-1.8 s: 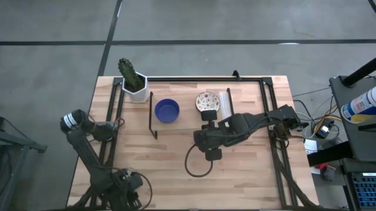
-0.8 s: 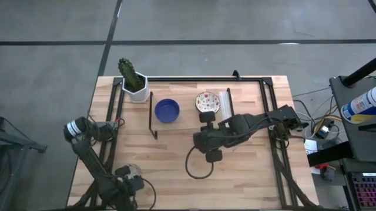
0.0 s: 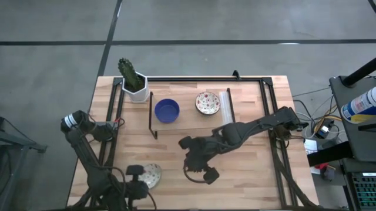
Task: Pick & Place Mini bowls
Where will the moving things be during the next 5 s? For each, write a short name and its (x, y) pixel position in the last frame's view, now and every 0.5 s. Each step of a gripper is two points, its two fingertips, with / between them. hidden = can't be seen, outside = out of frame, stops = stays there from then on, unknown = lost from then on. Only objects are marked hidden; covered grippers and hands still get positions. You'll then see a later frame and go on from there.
white floral patterned mini bowl: (149, 176) (158, 179) (167, 180) (173, 177) (174, 171) (175, 163) (184, 140) (196, 117) (205, 101) (208, 96) (208, 100)
robot's left gripper: (147, 190)/(147, 190) (152, 193)/(152, 193) (160, 193)/(160, 193) (165, 189)/(165, 189) (168, 183)/(168, 183) (173, 176)/(172, 180) (172, 169)/(170, 175) (170, 174)/(169, 179) (167, 172)/(165, 178) (164, 177)/(162, 182) (164, 177)/(162, 183)
robot's right gripper: (187, 171)/(185, 169) (181, 180)/(175, 172) (185, 187)/(178, 179) (186, 188)/(179, 181) (184, 185)/(183, 184) (184, 181)/(184, 181) (187, 150)/(187, 150) (198, 129)/(198, 129) (206, 105)/(206, 104) (203, 108)/(203, 108) (204, 110)/(204, 108)

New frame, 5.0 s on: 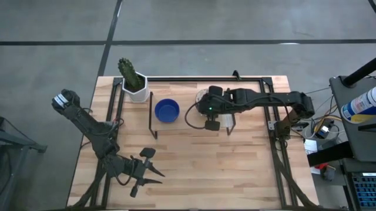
robot's left gripper: (164, 177)/(162, 183) (164, 177)/(162, 183) (163, 176)/(161, 181) (160, 170)/(160, 170) (148, 151)/(148, 151) (142, 149)/(142, 149) (139, 145)/(138, 145) (136, 145)/(136, 145) (140, 146)/(140, 146) stops
robot's right gripper: (204, 110)/(204, 108) (204, 114)/(204, 108) (201, 119)/(201, 118) (198, 139)/(198, 139) (212, 136)/(212, 136) (219, 143)/(219, 143) (227, 138)/(227, 138) (235, 132)/(235, 132) stops

